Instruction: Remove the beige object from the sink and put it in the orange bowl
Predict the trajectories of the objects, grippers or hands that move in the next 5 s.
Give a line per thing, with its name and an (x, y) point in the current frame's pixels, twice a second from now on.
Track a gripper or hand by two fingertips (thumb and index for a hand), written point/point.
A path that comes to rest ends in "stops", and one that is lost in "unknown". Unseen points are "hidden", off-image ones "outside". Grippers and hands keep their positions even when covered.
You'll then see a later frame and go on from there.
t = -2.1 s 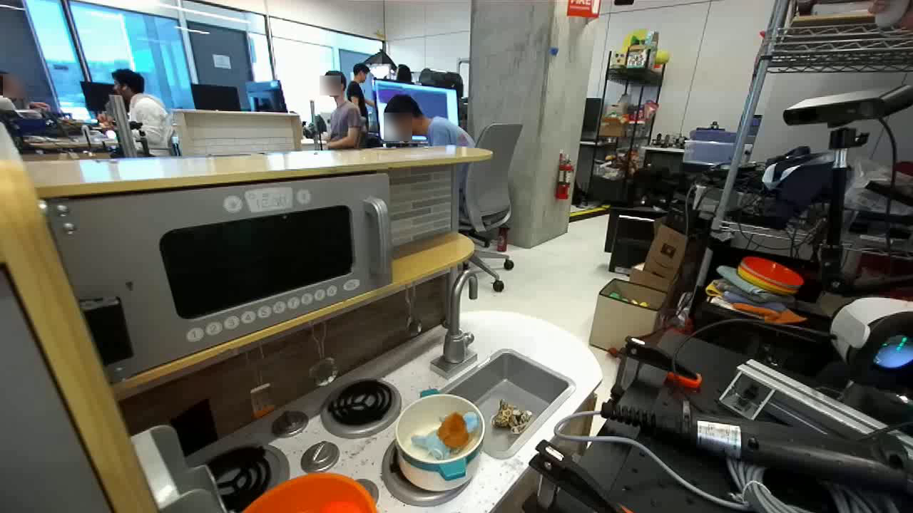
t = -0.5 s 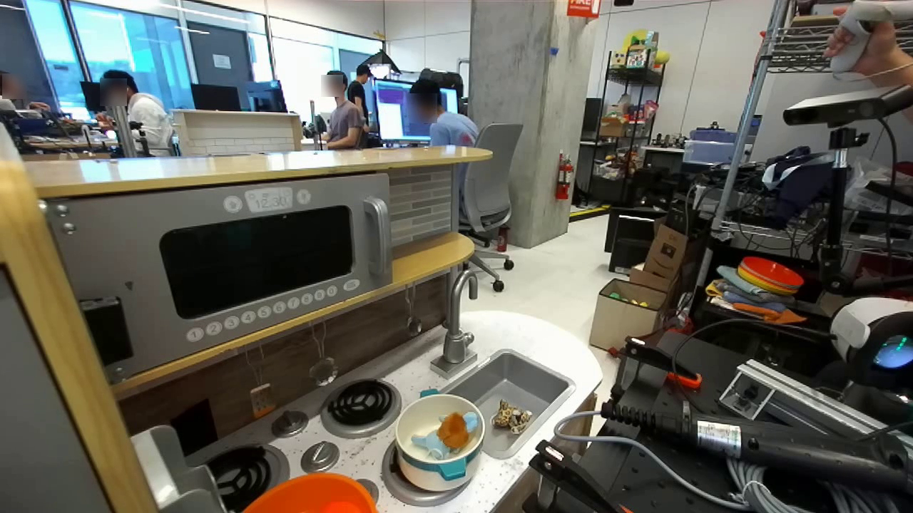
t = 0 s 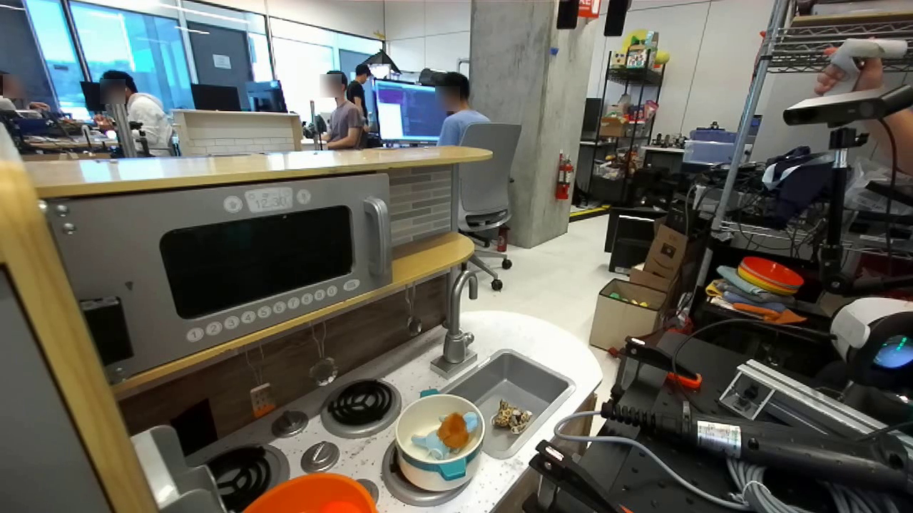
operator's hand: (849, 57)/(825, 53) (815, 132)/(794, 142) (795, 194)/(774, 196) (770, 239)/(747, 233) (750, 261)/(727, 255) (737, 274)/(715, 270) (732, 277)/(710, 274) (729, 282)/(708, 279) (739, 275)/(716, 272) (750, 268)/(725, 263) (760, 261)/(735, 255)
gripper: (611, 42)/(568, 37) (597, 138)/(562, 139) (584, 232)/(552, 242) (587, 322)/(561, 341) (567, 368)/(544, 391) (545, 386)/(525, 412) (531, 392)/(511, 417) (526, 397)/(506, 423) (524, 402)/(503, 427) (523, 413)/(509, 433) (517, 419)/(513, 425)

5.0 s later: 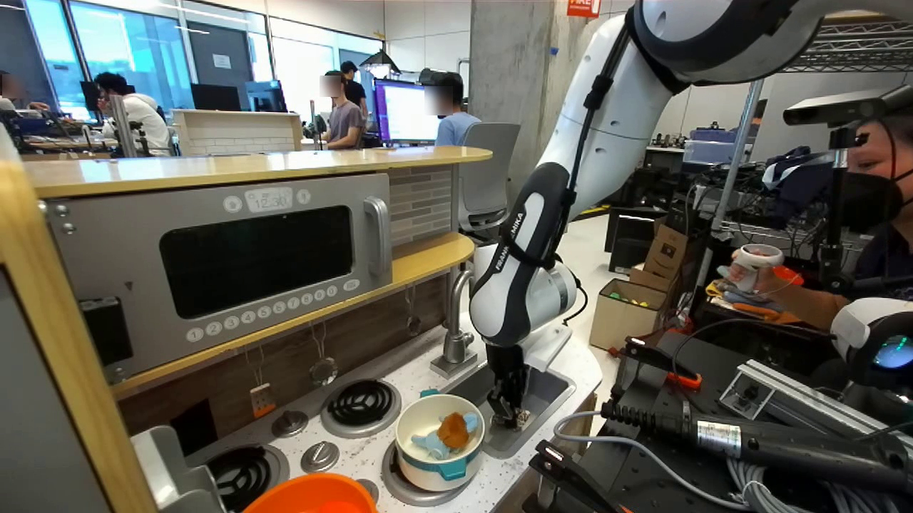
beige spotted plush toy: (511, 418) (513, 385) (523, 352) (502, 338) (462, 348) (404, 392) (366, 443) (349, 479) (337, 507) hidden hidden
operator's hand: (760, 261)/(735, 255) (803, 215)/(777, 211) (838, 183)/(809, 179) (817, 166)/(788, 162) (778, 167)/(750, 165) (735, 190)/(708, 189) (709, 217)/(681, 217) (687, 241)/(661, 241) (665, 264)/(639, 264) (675, 249)/(648, 248) (686, 234)/(657, 232)
gripper: (517, 419)/(513, 425) (518, 391)/(515, 396) (528, 355)/(525, 360) (517, 342)/(512, 348) (466, 348)/(460, 355) (417, 391)/(408, 402) (375, 452)/(363, 467) (380, 469)/(369, 483) (353, 512)/outside outside outside

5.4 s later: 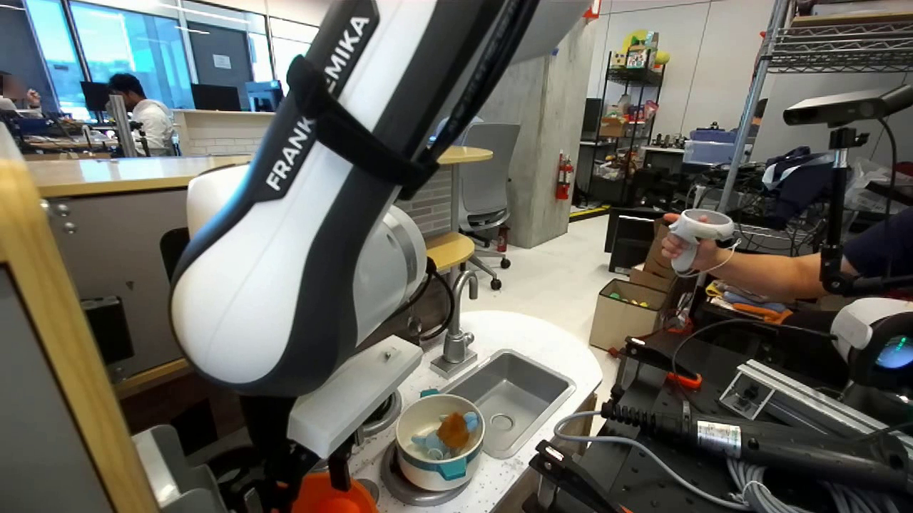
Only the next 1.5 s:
operator's hand: (695, 222)/(665, 219) (769, 178)/(737, 174) (830, 149)/(798, 144) (854, 140)/(823, 135)
gripper: (340, 484)/outside (363, 420)/(306, 480) (451, 352)/(407, 395) (534, 297)/(501, 328)

